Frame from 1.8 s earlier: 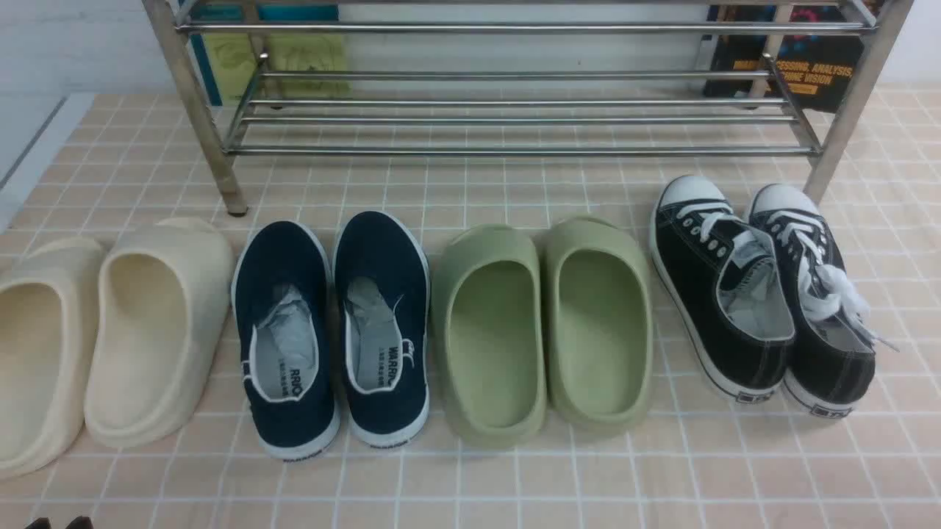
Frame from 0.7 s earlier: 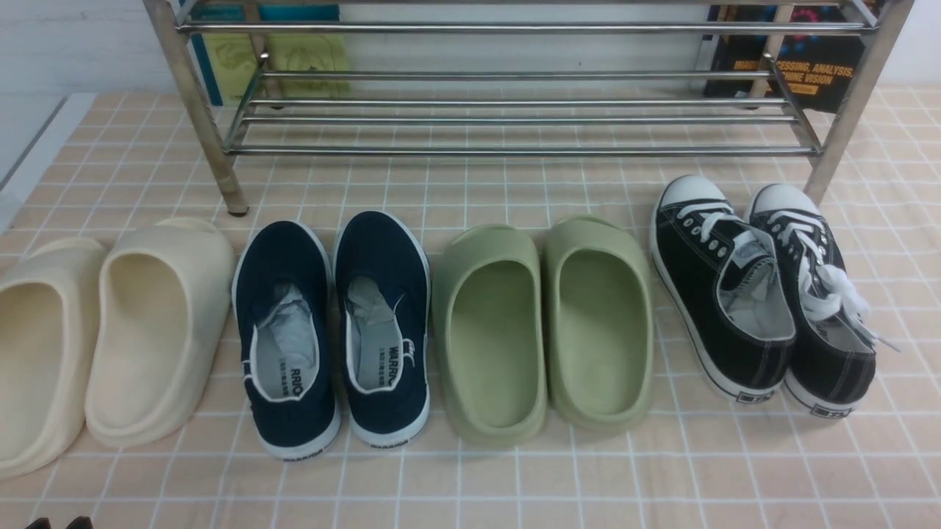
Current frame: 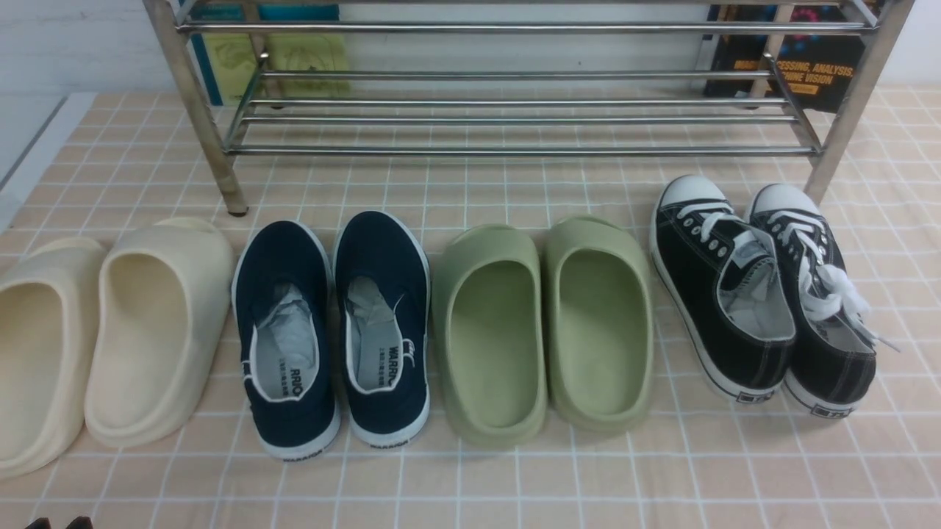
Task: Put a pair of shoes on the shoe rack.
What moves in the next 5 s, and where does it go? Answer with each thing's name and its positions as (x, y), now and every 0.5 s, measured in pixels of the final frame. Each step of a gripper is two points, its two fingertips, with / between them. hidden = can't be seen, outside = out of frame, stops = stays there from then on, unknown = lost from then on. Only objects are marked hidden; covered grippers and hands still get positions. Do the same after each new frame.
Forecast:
black lace-up sneaker: (720, 287) (720, 287) (720, 287) (720, 287) (723, 284) (698, 212) (668, 144) (654, 114) stops
black lace-up sneaker: (810, 298) (810, 298) (810, 298) (810, 298) (810, 298) (810, 298) (810, 298) (810, 298) (810, 298) (810, 298) (818, 230)
robot's right gripper: outside outside outside (738, 284)/(757, 279) (700, 343)/(728, 334) (694, 269)/(697, 268) (651, 172)/(653, 171) (626, 143)/(637, 139) (650, 71)/(703, 54) (794, 324)/(851, 318) (815, 300)/(818, 300)

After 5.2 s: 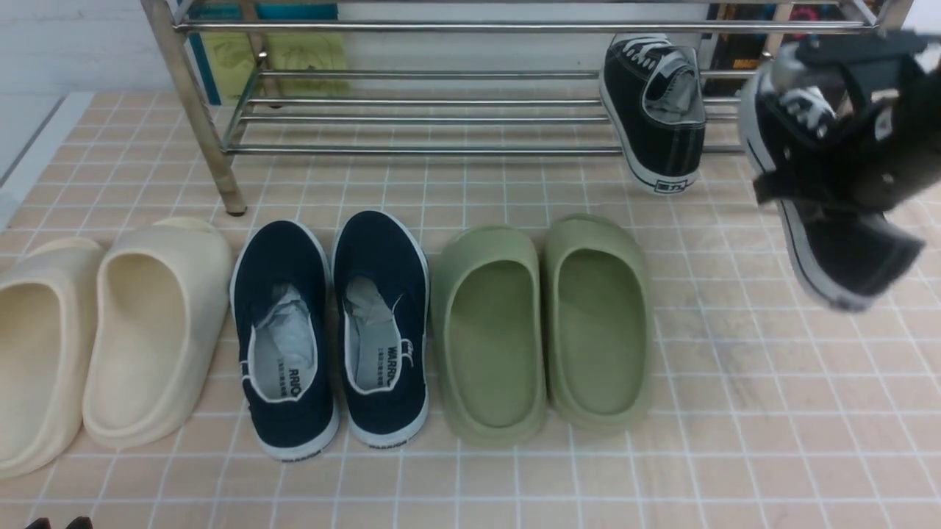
black lace-up sneaker: (823, 184) (754, 106) (752, 93) (754, 91) (749, 95) (741, 102) stops
robot's right gripper: (800, 209)/(803, 208) (733, 116)/(735, 115) (711, 111)/(750, 98) outside (755, 119)/(804, 95) (749, 120)/(751, 119) (727, 123)/(764, 106) outside outside outside outside

